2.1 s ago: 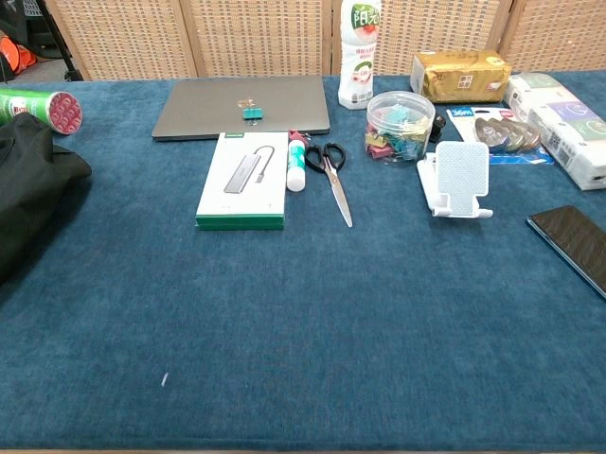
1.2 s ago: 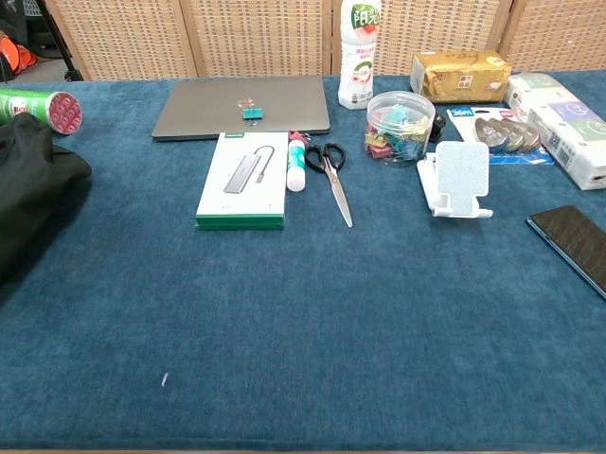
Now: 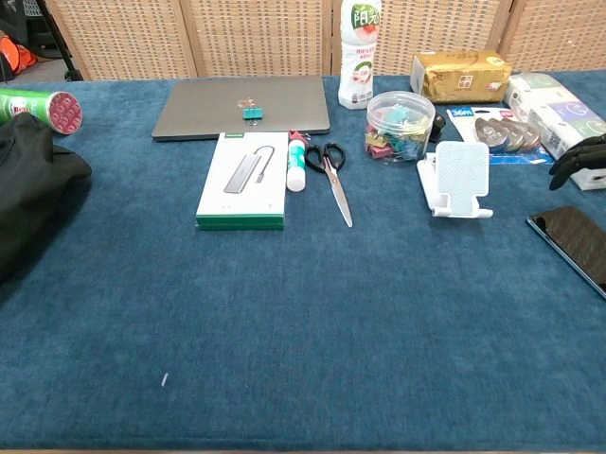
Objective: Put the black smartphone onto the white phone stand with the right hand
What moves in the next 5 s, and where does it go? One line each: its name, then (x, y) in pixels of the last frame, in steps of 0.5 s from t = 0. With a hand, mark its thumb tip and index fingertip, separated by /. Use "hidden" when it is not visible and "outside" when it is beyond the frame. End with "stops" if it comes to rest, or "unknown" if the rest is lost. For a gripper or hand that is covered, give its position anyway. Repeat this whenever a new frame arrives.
black smartphone: (589, 253) (589, 253) (602, 263) hidden hidden hidden hidden hidden hidden hidden (559, 121)
right robot hand: (604, 222)/(551, 188) (604, 241)/(530, 206) (604, 265)/(573, 222) outside outside (604, 277)/(585, 231) (604, 289)/(581, 254) (600, 290)/(578, 263) (599, 290)/(580, 267) outside (582, 144)/(519, 96)

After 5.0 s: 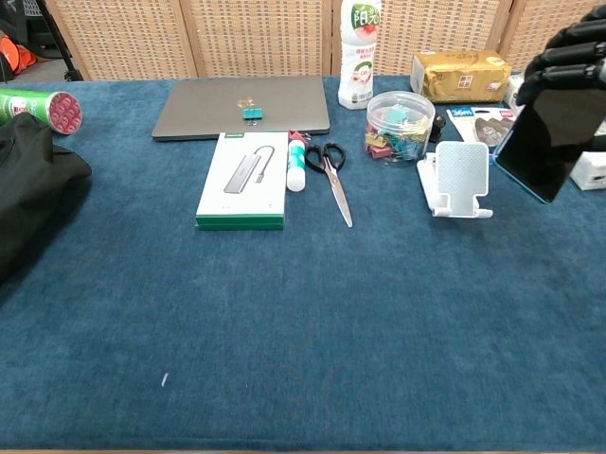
black smartphone: (559, 121) (491, 96) (475, 100) (481, 112) (484, 128) (489, 139) (487, 145) (482, 147) (476, 147) (466, 153) (461, 155)
right robot hand: (582, 144)/(519, 96) (525, 107)/(452, 70) (506, 96)/(444, 53) (513, 107)/(450, 71) (515, 123)/(453, 90) (520, 133)/(460, 102) (519, 138)/(457, 108) (516, 137)/(453, 106) (512, 135)/(448, 100) (511, 135)/(441, 99) (529, 130)/(436, 76)

